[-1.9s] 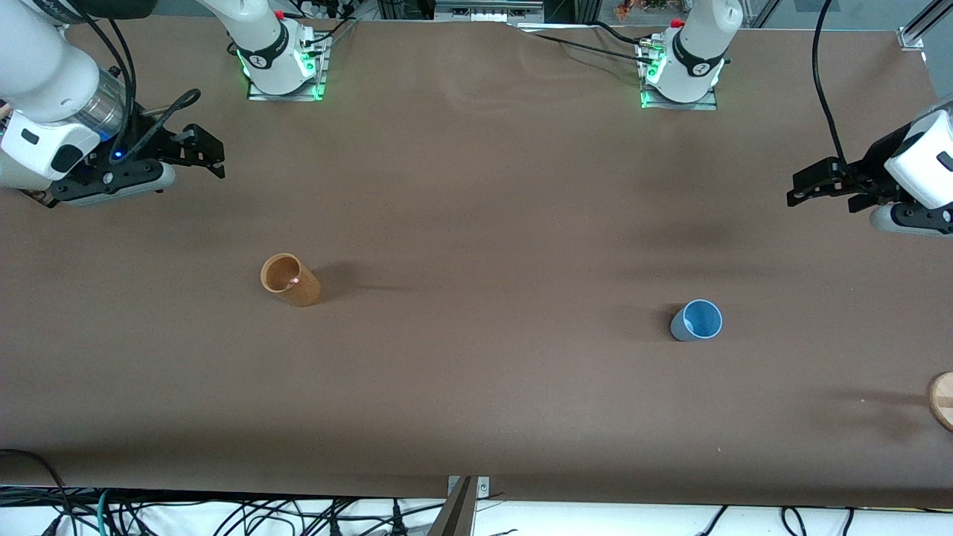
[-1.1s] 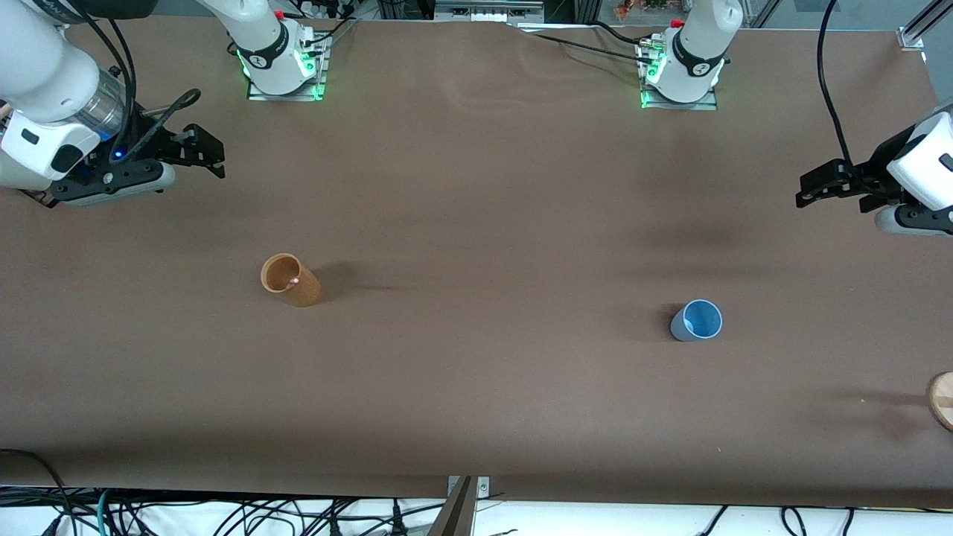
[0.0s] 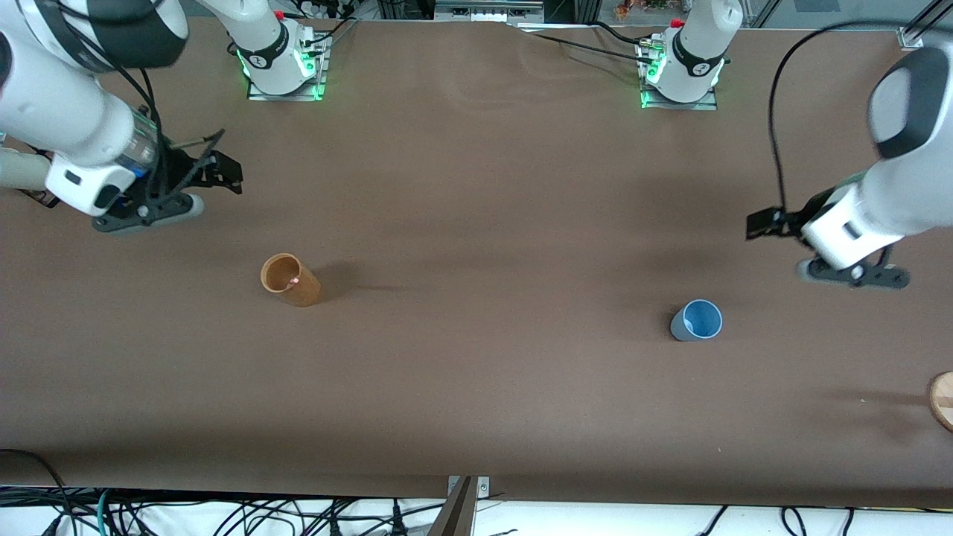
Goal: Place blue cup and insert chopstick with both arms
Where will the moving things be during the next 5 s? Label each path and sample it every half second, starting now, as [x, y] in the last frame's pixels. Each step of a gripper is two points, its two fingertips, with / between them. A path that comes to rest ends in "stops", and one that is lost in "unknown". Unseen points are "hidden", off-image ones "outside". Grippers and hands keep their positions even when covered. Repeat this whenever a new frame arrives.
blue cup: [695, 320] [695, 320] [695, 320] [695, 320] [695, 320] [694, 320] [679, 319] hidden hidden [521, 280] [520, 280]
pink chopstick: hidden hidden hidden hidden hidden hidden hidden [277, 250] [300, 235] hidden hidden
robot's left gripper: [752, 231]/[807, 238] [688, 290]/[734, 294] [664, 319]/[708, 321] [660, 325]/[703, 326] [657, 324]/[694, 325] [671, 325]/[680, 325] [664, 322]/[666, 322] [557, 295]/[559, 295] [503, 282]/[505, 281] [501, 284]/[503, 284] [494, 284]/[513, 283]
robot's right gripper: [183, 202]/[236, 190] [239, 246]/[286, 228] [264, 270]/[304, 248] [279, 281]/[308, 264] [290, 278]/[302, 271] [294, 276]/[298, 274] [286, 274]/[290, 272] [272, 251]/[276, 248] [288, 235]/[292, 233] [327, 224]/[331, 222] [342, 224]/[346, 222]

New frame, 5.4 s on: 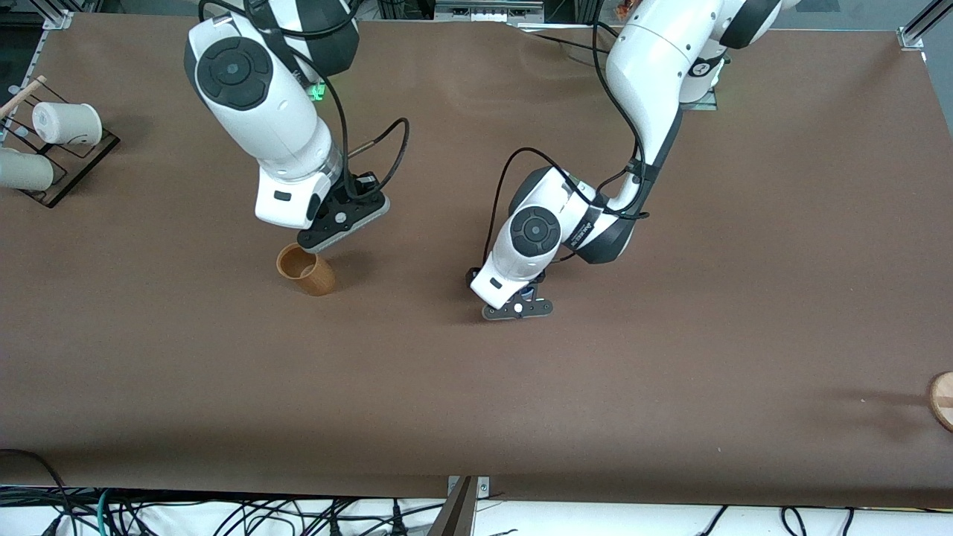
pink chopstick: hidden [415, 230] [482, 237] [515, 246] [520, 252] [516, 266] [510, 281] [506, 289] stops
robot's left gripper: [481, 285]/[519, 282] [497, 269]/[540, 264] [604, 283]/[653, 287] [739, 272]/[794, 274] [838, 221]/[893, 217] [829, 207]/[886, 209] [823, 211]/[879, 214] stops
robot's right gripper: [354, 226]/[357, 224] [411, 228]/[415, 226] [483, 237]/[487, 236] [513, 245]/[517, 243] [516, 249]/[520, 247] [512, 264]/[516, 262] [507, 270]/[524, 263] [475, 271]/[520, 254] [390, 259]/[441, 244] [273, 239]/[327, 219] [175, 188]/[229, 165]

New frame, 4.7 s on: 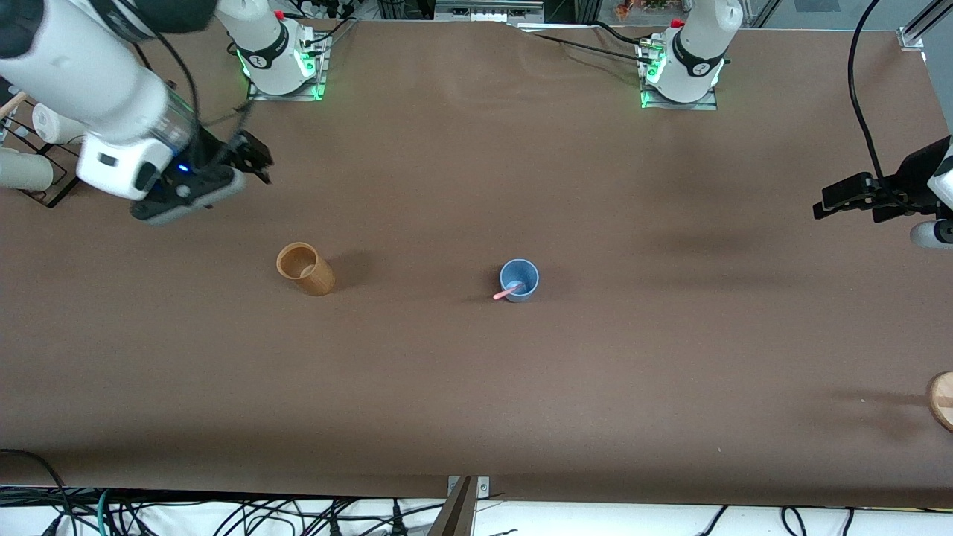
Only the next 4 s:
robot's right gripper: [214, 205]/[268, 183] [162, 189]/[216, 167] [151, 190]/[207, 169] [144, 192]/[200, 172] [123, 193]/[181, 174] stops

